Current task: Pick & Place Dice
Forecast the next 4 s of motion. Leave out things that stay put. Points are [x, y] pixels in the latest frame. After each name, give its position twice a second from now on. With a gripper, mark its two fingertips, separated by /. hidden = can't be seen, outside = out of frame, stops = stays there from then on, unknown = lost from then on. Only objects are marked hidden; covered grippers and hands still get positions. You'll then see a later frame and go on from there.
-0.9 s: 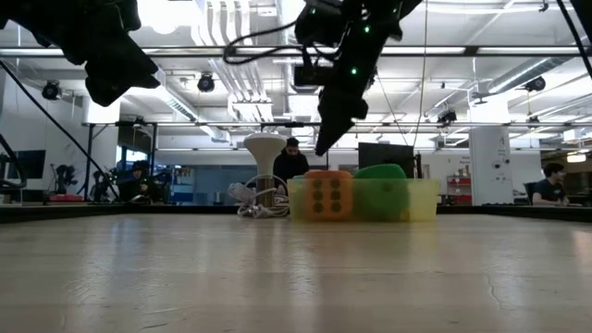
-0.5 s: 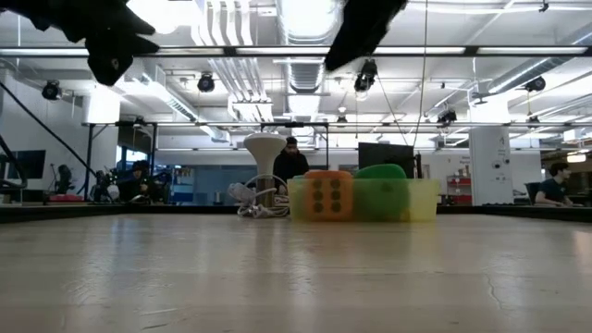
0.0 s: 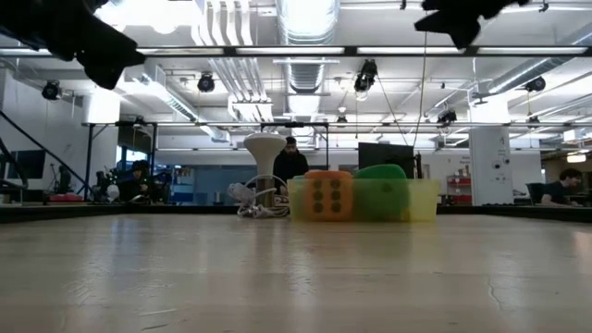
robot's left gripper: [144, 57]/[135, 46] [148, 90]/[137, 80] [147, 91]/[136, 81] [146, 108]/[135, 99] [144, 122]/[133, 116] [142, 129]/[132, 122] stops
robot's right gripper: [418, 10]/[412, 28] [455, 60]/[443, 77] [476, 85]/[459, 101] [485, 74]/[466, 91] [486, 104]/[467, 116] stops

